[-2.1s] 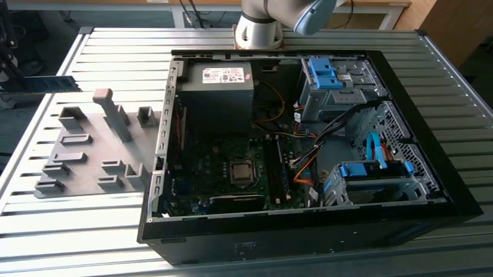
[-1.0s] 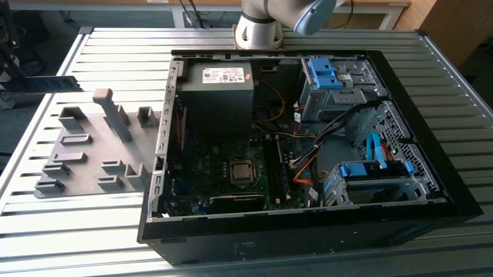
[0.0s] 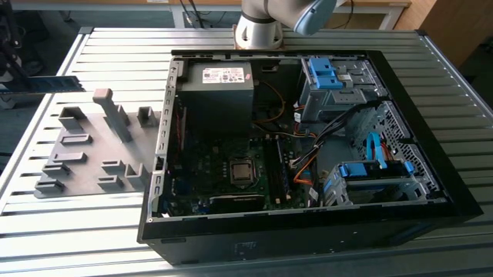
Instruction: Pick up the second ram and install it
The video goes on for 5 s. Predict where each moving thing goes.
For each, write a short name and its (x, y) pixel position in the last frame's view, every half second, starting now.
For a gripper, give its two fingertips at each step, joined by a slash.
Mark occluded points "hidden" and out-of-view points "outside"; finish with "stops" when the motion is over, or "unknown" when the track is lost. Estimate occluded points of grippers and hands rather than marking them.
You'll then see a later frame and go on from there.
blue RAM stick: (22, 85) (23, 85) (24, 85) (25, 85) (26, 85) (28, 85) (29, 85) (30, 85) (32, 85) stops
gripper: (27, 89)/(26, 92) (28, 89)/(27, 92) (29, 89)/(28, 92) (30, 89)/(29, 91) (31, 89)/(30, 91) (32, 89)/(31, 91) (33, 89)/(32, 91) (34, 89)/(33, 91) (36, 89)/(35, 91) stops

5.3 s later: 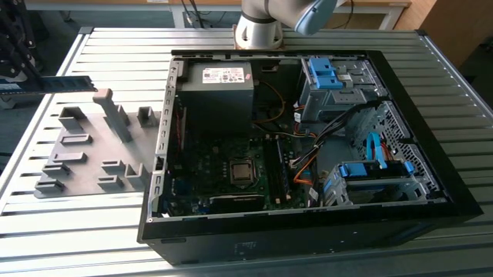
blue RAM stick: (35, 85) (37, 85) (38, 85) (40, 85) (42, 85) (43, 85) (45, 85) (47, 85) (49, 85) (50, 85) (53, 85)
gripper: (40, 89)/(39, 91) (41, 89)/(40, 91) (43, 89)/(42, 91) (44, 89)/(43, 91) (45, 89)/(44, 91) (47, 89)/(46, 91) (49, 89)/(48, 91) (50, 89)/(49, 91) (52, 89)/(51, 91) stops

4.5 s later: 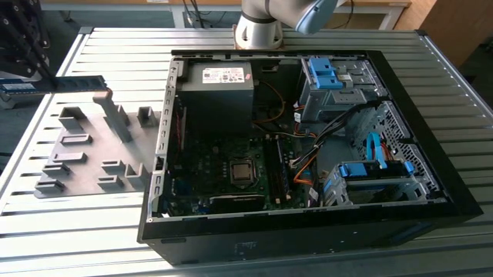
blue RAM stick: (50, 85) (53, 85) (56, 85) (60, 85) (65, 85) (70, 85) (75, 85) (78, 85) (82, 84) (86, 84) (89, 84)
gripper: (53, 89)/(52, 91) (55, 89)/(54, 91) (58, 89)/(57, 91) (62, 89)/(61, 91) (67, 89)/(66, 91) (72, 89)/(71, 91) (76, 89)/(76, 91) (80, 89)/(80, 91) (83, 88)/(82, 91) (87, 88)/(86, 91) (90, 88)/(89, 91)

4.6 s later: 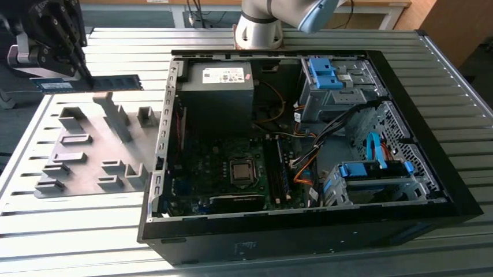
blue RAM stick: (87, 84) (90, 84) (92, 84) (96, 84) (99, 84) (102, 84) (106, 84) (109, 84) (113, 83) (116, 83) (120, 83)
gripper: (88, 88)/(87, 91) (91, 88)/(90, 91) (93, 88)/(93, 91) (97, 88)/(96, 90) (100, 88)/(99, 90) (103, 88)/(102, 90) (106, 88)/(105, 90) (109, 88)/(108, 90) (113, 88)/(112, 90) (116, 88)/(115, 90) (119, 88)/(119, 90)

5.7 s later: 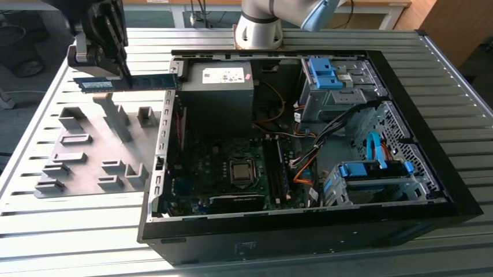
blue RAM stick: (127, 83) (132, 83) (138, 83) (148, 83) (158, 83) (165, 83) (173, 83) (180, 83) (187, 83) (195, 83) (201, 83)
gripper: (126, 88)/(126, 90) (130, 88)/(129, 90) (137, 88)/(136, 90) (146, 88)/(146, 90) (156, 88)/(155, 90) (163, 88)/(163, 90) (170, 88)/(170, 90) (178, 88)/(177, 90) (183, 88)/(183, 90) (190, 88)/(190, 90) (197, 88)/(197, 90)

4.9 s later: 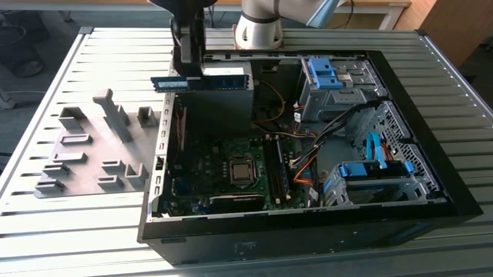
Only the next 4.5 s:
blue RAM stick: (200, 83) (203, 83) (207, 83) (210, 83) (213, 83) (219, 83) (228, 83) (236, 83) (245, 83) (253, 83)
gripper: (195, 88)/(195, 90) (202, 88)/(202, 90) (209, 88)/(209, 90) (211, 88)/(211, 90) (211, 88)/(211, 90) (211, 88)/(211, 90) (217, 88)/(217, 90) (228, 88)/(228, 90) (238, 88)/(238, 90) (247, 88)/(247, 90)

